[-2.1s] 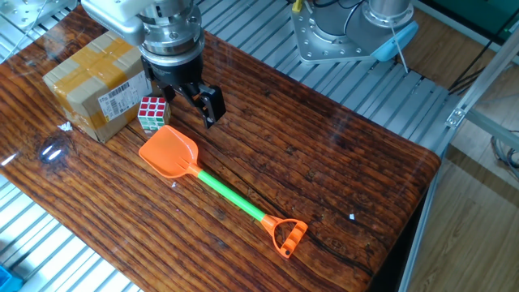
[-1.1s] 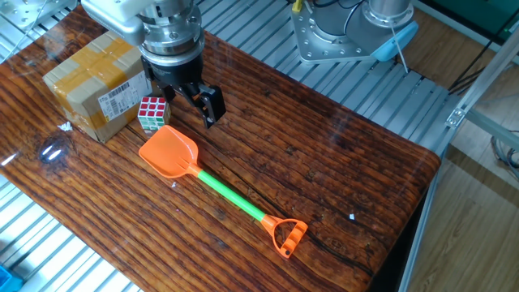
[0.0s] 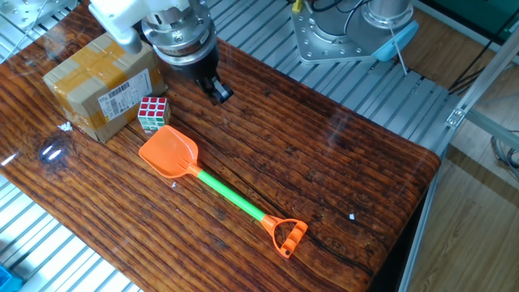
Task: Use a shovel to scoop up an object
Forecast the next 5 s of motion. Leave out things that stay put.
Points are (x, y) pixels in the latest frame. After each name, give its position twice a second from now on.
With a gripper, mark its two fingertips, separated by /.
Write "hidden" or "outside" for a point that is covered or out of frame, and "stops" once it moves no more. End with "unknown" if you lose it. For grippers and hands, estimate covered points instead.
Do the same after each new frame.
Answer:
gripper: (216, 99)/(215, 98) (208, 107)/(208, 106) (203, 109)/(203, 109) (209, 115)/(208, 114) (205, 113)/(202, 113) (195, 116)/(194, 116) (192, 120)/(192, 120) (189, 113)/(189, 113) (195, 115)/(185, 120) (210, 121)/(189, 134) (222, 130)/(198, 146)

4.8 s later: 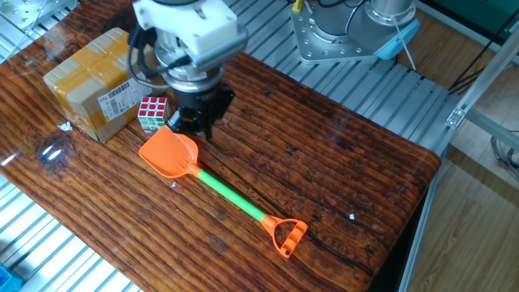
gripper: (218, 127)/(195, 141) (226, 133)/(202, 149) (228, 134)/(205, 150) (230, 135)/(206, 150) (230, 134)/(206, 148) (229, 134)/(205, 148) (235, 129)/(208, 146) (240, 127)/(211, 146) (244, 137)/(214, 157) (240, 153)/(212, 172) (237, 161)/(210, 178)

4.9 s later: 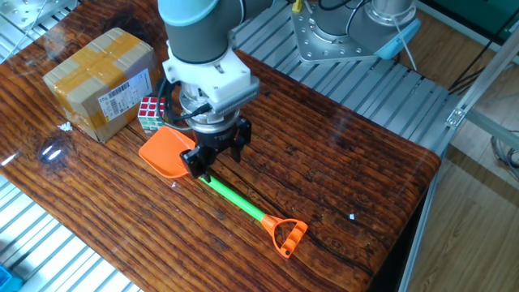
gripper: (237, 160)/(210, 178) (236, 159)/(210, 177) (237, 152)/(211, 170) (240, 157)/(214, 175) (240, 169)/(215, 186) (237, 176)/(214, 192) (235, 180)/(213, 194) (234, 181)/(213, 196) (232, 186)/(216, 196) (225, 190)/(218, 194) (228, 188)/(220, 192)

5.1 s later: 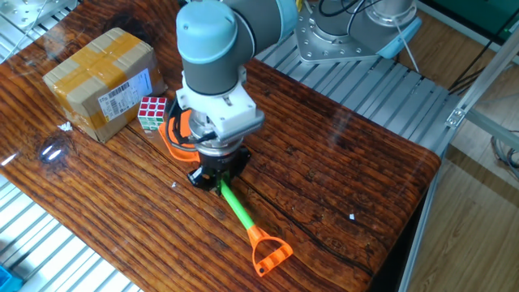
orange and green toy shovel: (223, 187) (225, 185) (221, 184) (216, 178) (220, 178) (220, 176) (217, 172) (214, 169) (208, 176) (208, 180) (215, 179)
gripper: (228, 188)/(220, 192) (231, 186)/(223, 190) (226, 186)/(218, 190) (222, 182)/(214, 186) (225, 180)/(217, 184) (228, 181)/(220, 184) (228, 179)/(219, 182) (223, 175)/(215, 179) (217, 177)/(209, 181) (215, 184)/(207, 189) (224, 187)/(216, 192)

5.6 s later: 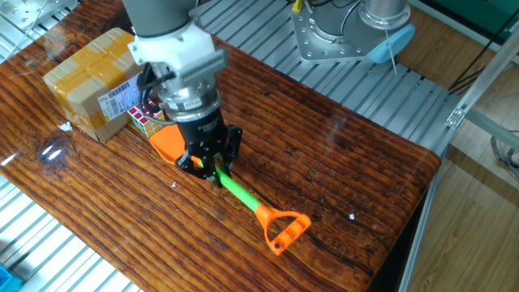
orange and green toy shovel: (223, 178) (226, 173) (229, 165) (230, 161) (229, 157) (228, 153) (227, 156) (226, 159) stops
gripper: (229, 178)/(221, 184) (230, 170)/(223, 175) (233, 163)/(226, 168) (232, 156)/(225, 161) (234, 151)/(226, 157) (232, 151)/(225, 156) (231, 154)/(224, 160) (231, 159)/(223, 164) stops

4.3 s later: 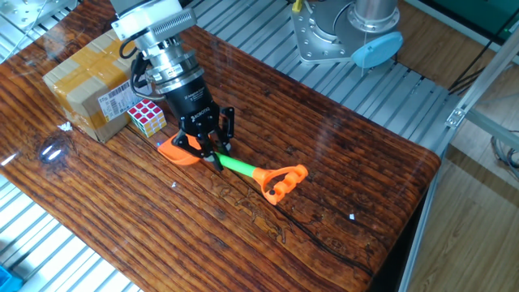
orange and green toy shovel: (227, 161) (227, 161) (226, 161) (225, 160) (221, 158) (218, 157) (220, 158) (225, 159) (225, 160) (222, 161) (216, 163)
gripper: (232, 162)/(224, 167) (232, 162)/(225, 167) (232, 161)/(225, 167) (231, 161)/(223, 166) (223, 158)/(216, 163) (220, 154)/(212, 159) (224, 155)/(216, 160) (228, 157)/(221, 162) (229, 160)/(222, 165) (226, 160)/(219, 165) (214, 163)/(206, 168)

